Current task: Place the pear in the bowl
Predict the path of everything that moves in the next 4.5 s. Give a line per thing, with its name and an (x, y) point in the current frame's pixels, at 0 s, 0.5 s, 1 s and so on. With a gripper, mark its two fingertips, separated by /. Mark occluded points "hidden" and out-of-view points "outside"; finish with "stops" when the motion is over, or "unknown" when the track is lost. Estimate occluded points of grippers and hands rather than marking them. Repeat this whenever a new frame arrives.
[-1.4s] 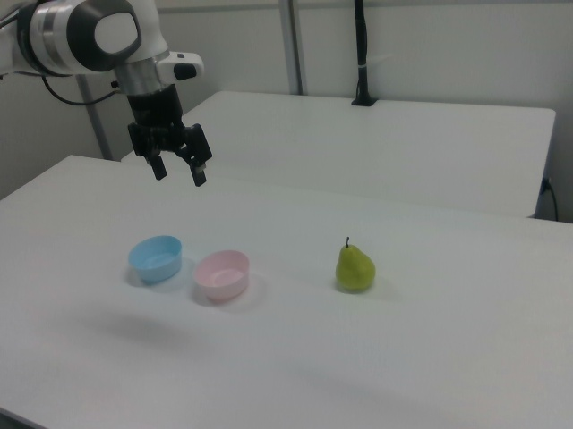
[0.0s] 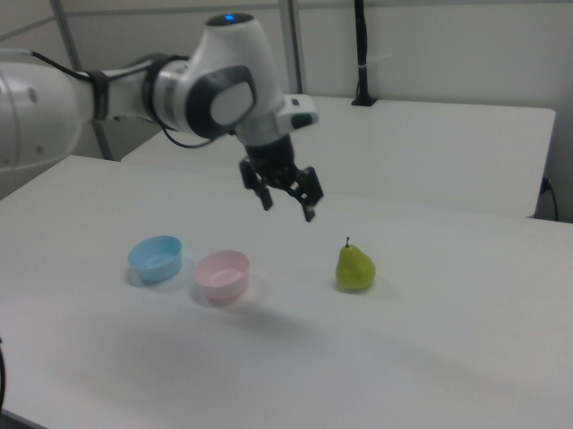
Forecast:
green pear: (355, 268) (355, 268) (356, 268) (353, 266) (325, 246) (294, 239) (260, 246) (227, 253) (221, 265) (221, 268)
gripper: (311, 218)/(272, 209) (357, 252)/(321, 241) (373, 268)/(337, 257) (370, 267)/(344, 260) (361, 247)/(334, 240) (292, 231)/(265, 226) (246, 231)/(221, 226) (236, 249)/(212, 245) (239, 256)/(210, 251) (220, 225)/(188, 218)

